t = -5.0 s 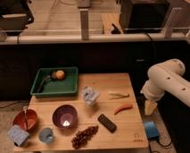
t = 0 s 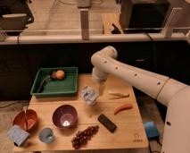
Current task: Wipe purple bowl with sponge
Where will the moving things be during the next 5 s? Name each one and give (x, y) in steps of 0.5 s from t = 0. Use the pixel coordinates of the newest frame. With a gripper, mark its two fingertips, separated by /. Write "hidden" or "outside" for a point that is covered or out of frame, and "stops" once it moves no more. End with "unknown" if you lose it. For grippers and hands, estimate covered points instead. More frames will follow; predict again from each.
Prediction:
robot's right gripper: (99, 94)/(92, 78) (96, 93)/(88, 77) (93, 93)/(84, 77) (89, 92)/(79, 78) (84, 96)/(76, 84) (73, 98)/(58, 84) (60, 100)/(38, 94) (52, 103)/(27, 103) (48, 107)/(28, 108) (42, 111)/(35, 111) (45, 109)/(41, 109)

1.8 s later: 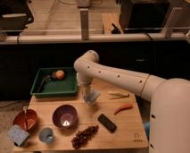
robot's right gripper: (86, 94)/(77, 82) (80, 98)/(67, 83) (64, 99)/(46, 89) (54, 102)/(30, 101) (49, 106)/(24, 108) (43, 110)/(32, 111) (44, 109)/(42, 109) (44, 109)/(32, 111) (37, 109)/(12, 119) (31, 112)/(9, 130) (26, 117)/(6, 138)

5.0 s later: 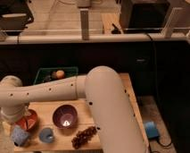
blue sponge: (20, 136) (19, 135) (19, 135) (22, 135) (25, 135) (28, 135) (31, 135) (32, 136) (33, 137) (34, 136) (35, 135)
robot's right gripper: (26, 117)/(6, 138) (21, 121)/(1, 144) (22, 122)/(1, 145) (23, 124)/(2, 146) (21, 128)/(7, 144) (18, 132)/(12, 139) (24, 134)/(22, 136) (32, 129)/(20, 143) (35, 126)/(16, 147) (35, 127)/(18, 146) (30, 129)/(25, 135)

